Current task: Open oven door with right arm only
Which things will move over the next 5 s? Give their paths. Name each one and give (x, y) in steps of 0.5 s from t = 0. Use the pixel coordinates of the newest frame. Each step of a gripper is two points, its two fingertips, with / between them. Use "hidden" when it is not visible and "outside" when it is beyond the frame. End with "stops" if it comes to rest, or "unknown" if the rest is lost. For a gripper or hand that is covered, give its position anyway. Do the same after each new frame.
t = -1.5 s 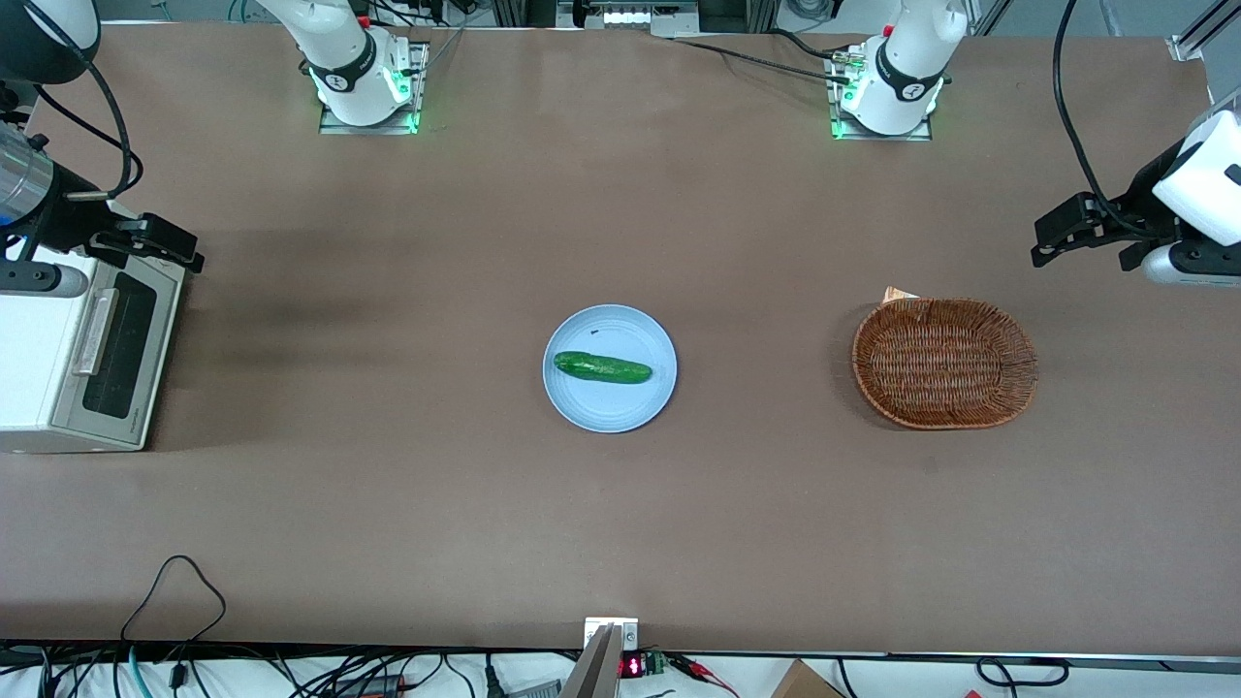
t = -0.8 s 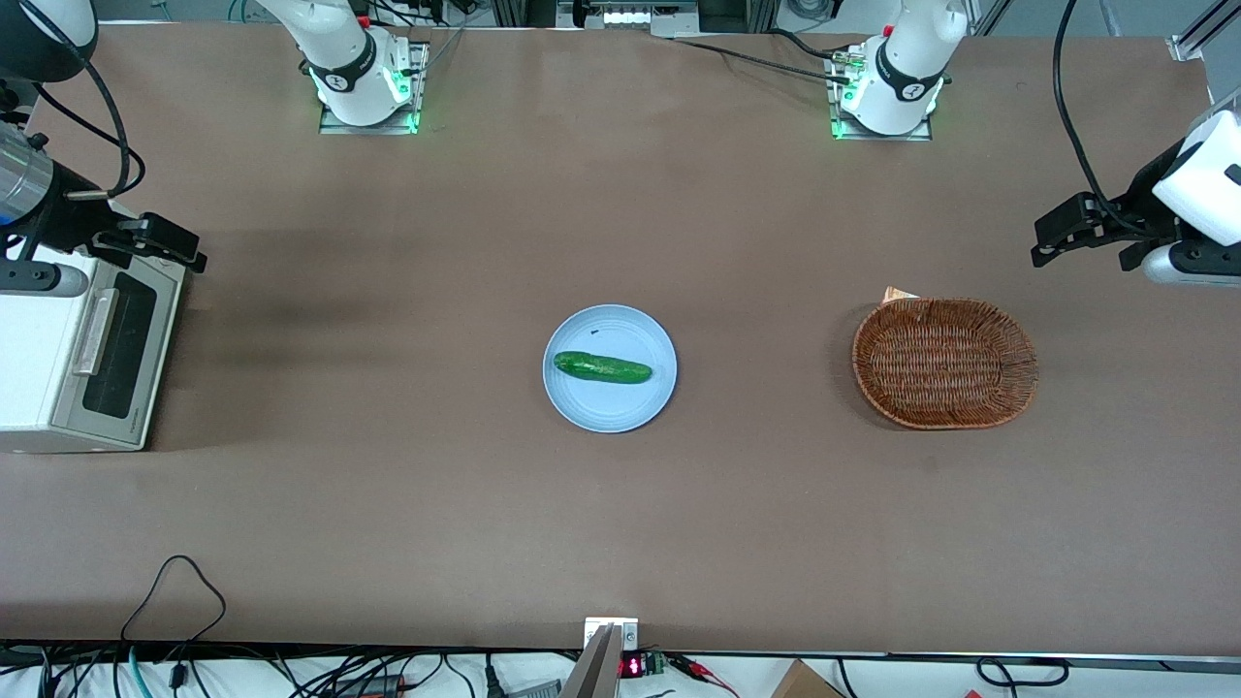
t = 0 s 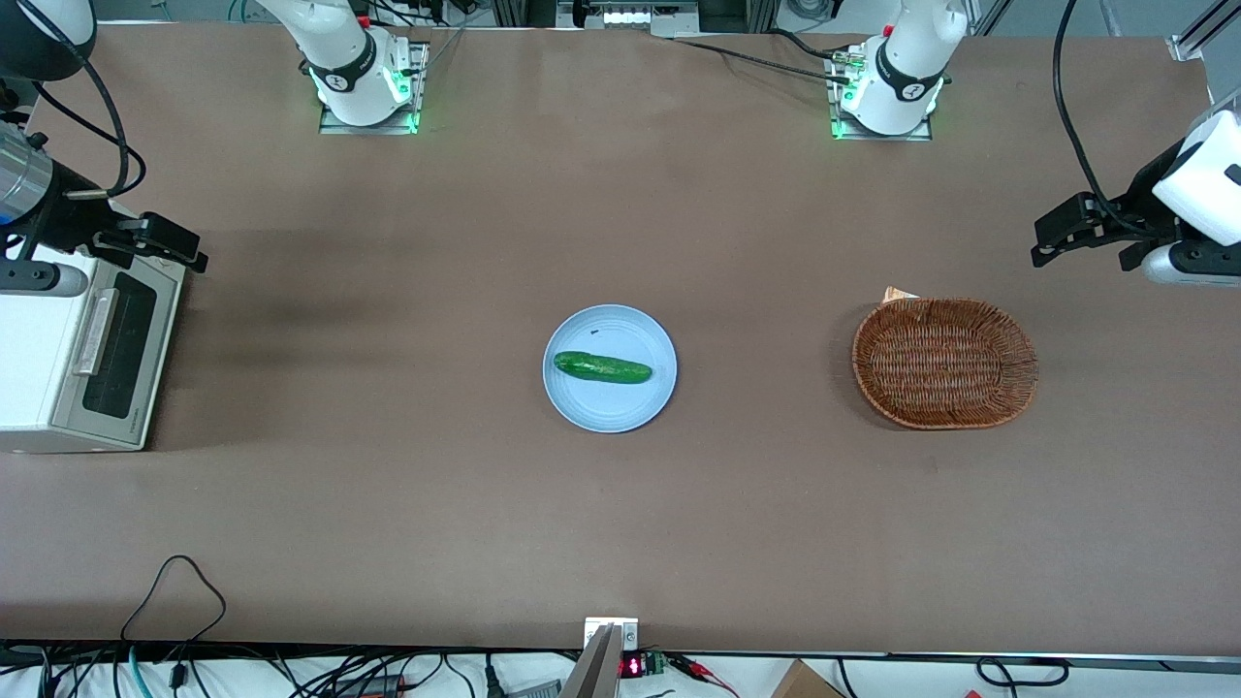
left gripper: (204, 271)/(207, 258) (194, 272)/(198, 259) (184, 273)/(188, 259) (178, 273)/(182, 260) (149, 266)/(156, 253) (119, 275)/(127, 263) (94, 308)/(100, 294) (73, 337)/(77, 322) (85, 337)/(89, 322) stops

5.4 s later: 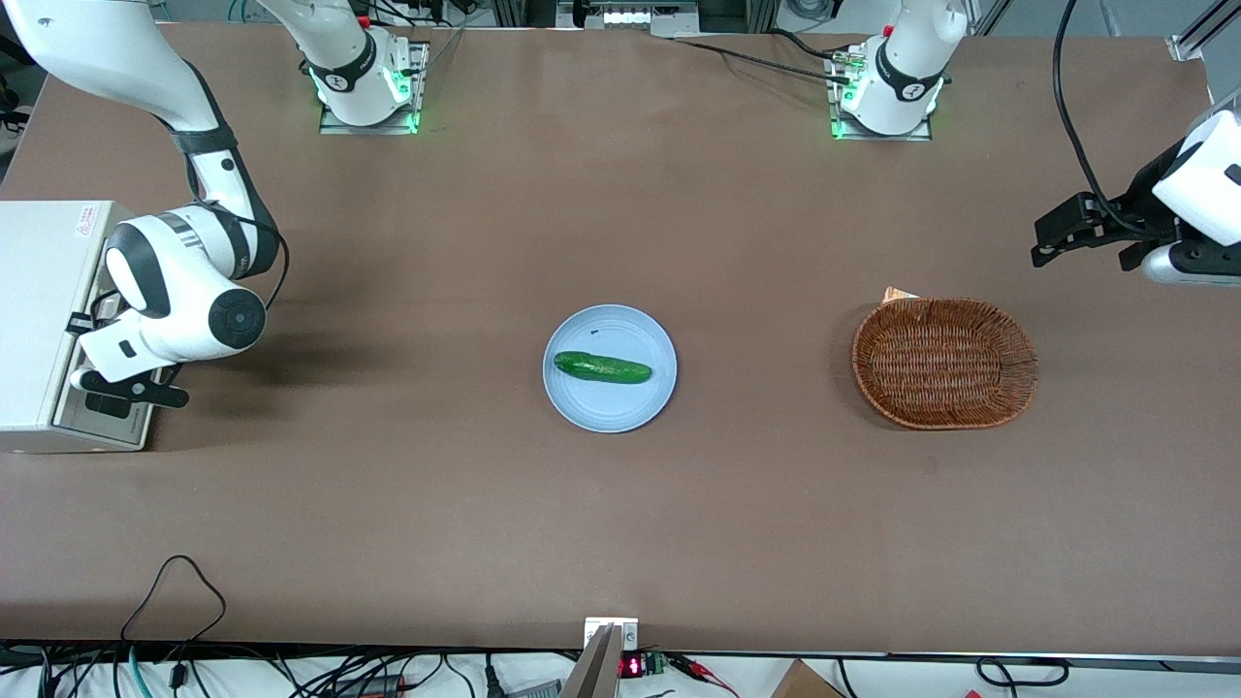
oven door with glass window: (118, 349) (135, 347) (163, 349) (182, 354) (192, 357) (200, 361) stops
left gripper: (99, 337)/(103, 322) (136, 338)/(140, 322) (189, 344)/(193, 328) (224, 355)/(228, 339) (239, 361)/(243, 346) (249, 366)/(252, 351) (257, 366)/(260, 351) (274, 360)/(278, 345) (299, 348)/(301, 334) (301, 331)/(303, 317) (266, 301)/(268, 287)

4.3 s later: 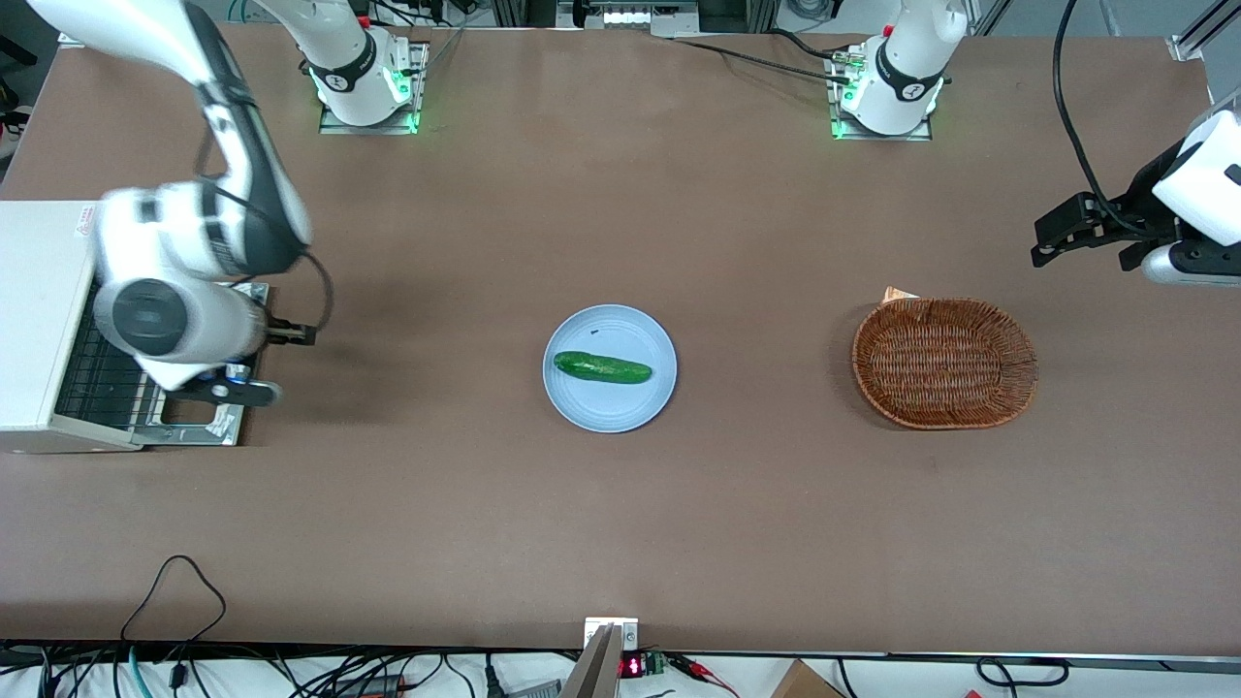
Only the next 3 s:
left gripper: (314, 341)/(316, 328) (278, 312)/(281, 298) (243, 282)/(246, 268) (211, 256)/(215, 243) stops

